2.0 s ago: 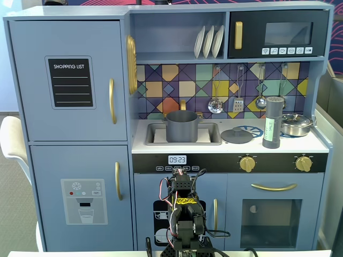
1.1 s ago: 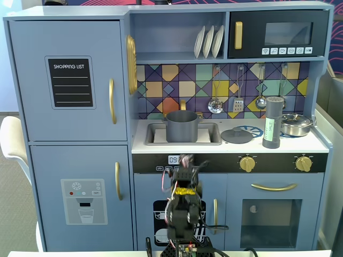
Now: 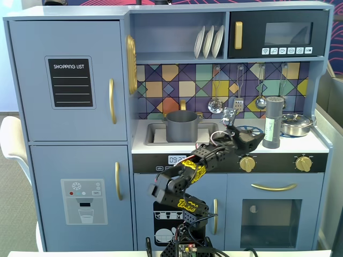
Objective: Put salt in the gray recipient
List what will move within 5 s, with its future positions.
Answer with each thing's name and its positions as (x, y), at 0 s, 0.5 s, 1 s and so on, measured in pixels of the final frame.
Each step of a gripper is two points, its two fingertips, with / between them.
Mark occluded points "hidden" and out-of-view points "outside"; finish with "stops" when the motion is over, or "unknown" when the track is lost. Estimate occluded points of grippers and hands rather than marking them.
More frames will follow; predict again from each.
gray salt shaker with green label: (273, 123) (273, 123) (273, 123) (272, 123) (268, 116) (260, 106) (222, 97) (184, 87) (176, 88) (176, 91) (176, 95)
black robot gripper: (265, 134)/(255, 132) (278, 125)/(261, 125) (289, 123)/(269, 122) (288, 118)/(269, 118) (281, 112)/(265, 109) (272, 105)/(257, 98) (230, 98)/(224, 90) (188, 91)/(191, 82) (177, 92)/(184, 83) (175, 96)/(183, 86) (172, 99)/(183, 89)

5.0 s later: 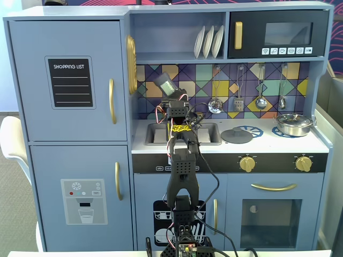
gray salt shaker with green label: (176, 95) (172, 94) (171, 94) (180, 92) (206, 87) (249, 100) (267, 112) (273, 121) stops
black robot gripper: (172, 99)/(183, 89) (168, 98)/(179, 88) (168, 99)/(179, 89) (179, 97)/(187, 86) (208, 94)/(207, 80) (258, 101)/(245, 92) (278, 107)/(262, 106) (286, 115)/(269, 115) (282, 119)/(263, 118) (254, 131)/(241, 129) (226, 142)/(218, 140)

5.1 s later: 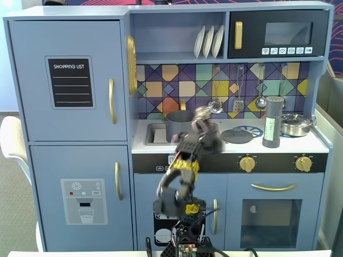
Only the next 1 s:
black robot gripper: (221, 145)/(214, 142) (185, 170)/(181, 170) (185, 188)/(181, 188)

